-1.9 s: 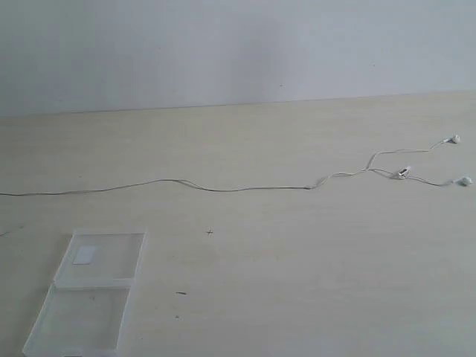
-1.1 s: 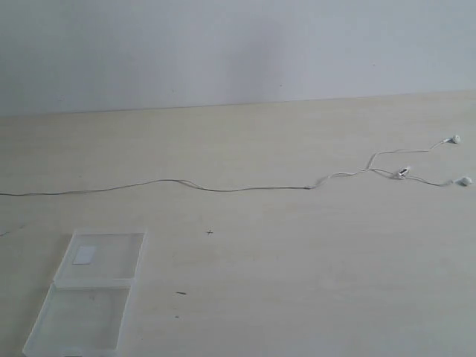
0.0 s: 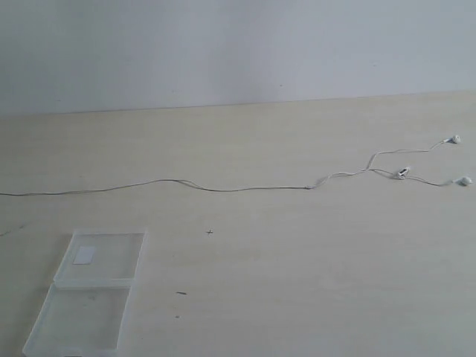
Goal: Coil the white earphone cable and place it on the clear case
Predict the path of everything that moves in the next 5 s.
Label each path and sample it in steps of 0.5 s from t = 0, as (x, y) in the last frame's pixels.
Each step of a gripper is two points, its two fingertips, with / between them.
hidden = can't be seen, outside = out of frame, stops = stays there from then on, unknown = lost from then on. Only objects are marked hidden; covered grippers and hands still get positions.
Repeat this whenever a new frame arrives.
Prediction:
robot's right gripper: outside outside outside (241, 72)/(242, 72) (179, 178)/(184, 170) (164, 177)/(175, 163) (178, 190)/(195, 169) (173, 187)/(192, 167) (190, 183)/(204, 171) (180, 184)/(198, 171) (180, 189)/(196, 177)

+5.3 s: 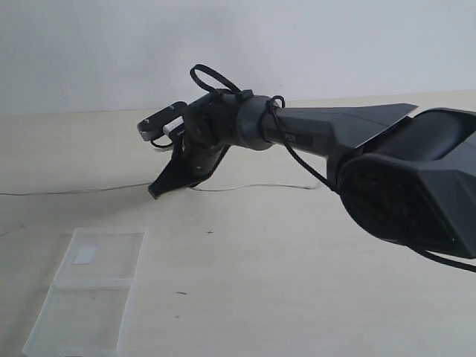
white earphone cable: (253, 184) (251, 180) (234, 128) (237, 121) (274, 131) (289, 124) (286, 138) (312, 134) (277, 150) (256, 160) (259, 134)
robot's left gripper: outside outside outside outside outside outside outside outside (56, 117)/(57, 117) (154, 129)/(173, 161) (196, 109)/(224, 134)
robot's right gripper: (190, 187)/(191, 186) (184, 162)/(185, 162) outside outside stops

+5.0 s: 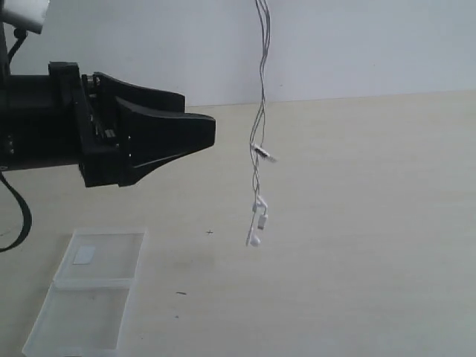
white earphone cable: (259, 134) (238, 141) (249, 142) (225, 130) (245, 134) (235, 144) (212, 143) (189, 127) (156, 82) (124, 90) (91, 98)
robot's left gripper: (196, 109)/(224, 134) (207, 91)/(239, 113) (240, 104)/(268, 132) (234, 100)/(264, 126) (231, 99)/(262, 123) (237, 97)/(266, 121) (247, 108)/(250, 110) (230, 97)/(230, 97) outside outside outside
robot's right gripper: outside outside outside outside outside outside outside outside outside (260, 21)/(262, 20) outside

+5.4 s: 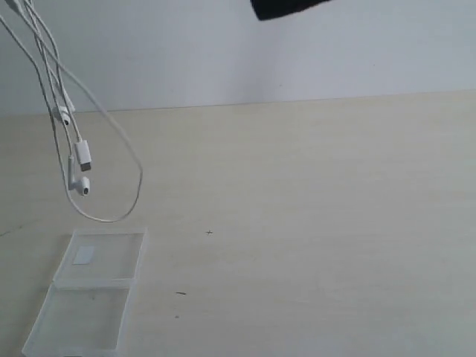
white earphone cable: (65, 104) (48, 115) (51, 130) (51, 130) (52, 130) (36, 123) (43, 119) (37, 123) (41, 114) (41, 106) (44, 107)
robot's right gripper: outside (168, 101)/(199, 45) (103, 130)/(139, 90) (36, 120)/(83, 71) (17, 133)/(68, 88) outside/(52, 93) outside/(45, 83) outside/(19, 91) outside/(14, 88) outside/(14, 85) outside/(10, 90)

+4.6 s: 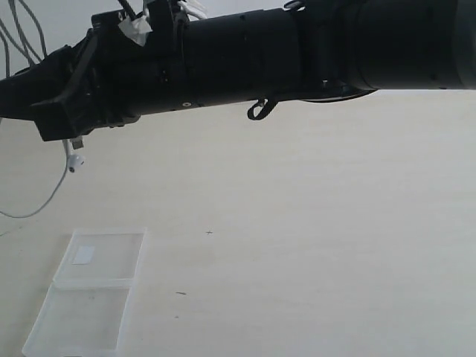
white earphone cable: (41, 104) (45, 108) (48, 112) (43, 119) (41, 123) (36, 129) (67, 142) (89, 126) (108, 101) (127, 89) (148, 126)
robot's left gripper: outside outside outside outside outside outside outside outside (96, 107)/(96, 107) (98, 112)/(102, 111) (89, 108)/(110, 102)
robot's right gripper: outside/(14, 85) (0, 114)/(19, 104) (14, 128)/(32, 116) outside/(17, 110) outside/(7, 103) outside/(1, 105) (13, 148)/(14, 147) (95, 102)/(96, 101) (120, 33)/(121, 32) (128, 43)/(130, 42) (150, 98)/(151, 97)

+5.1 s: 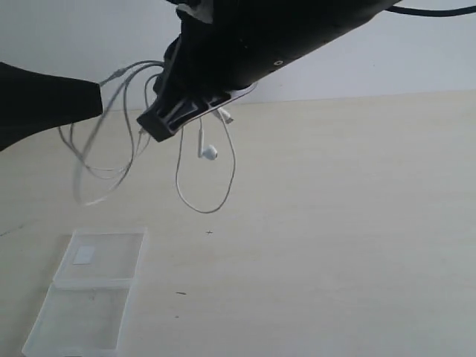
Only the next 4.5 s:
white earphone cable: (152, 134) (132, 171) (112, 208) (87, 231) (59, 245) (81, 266) (59, 271) (65, 286) (93, 320) (93, 299)
robot's left gripper: (89, 110)/(110, 106) (78, 91)/(83, 90) outside outside outside outside outside outside outside outside
robot's right gripper: (164, 91)/(165, 90) (209, 98)/(210, 97) (142, 178)/(144, 177) (34, 218)/(36, 217) (49, 222)/(50, 221) (72, 241)/(74, 240) (48, 245)/(50, 244) (67, 263)/(69, 263) (103, 311)/(105, 311) (86, 262)/(88, 261)

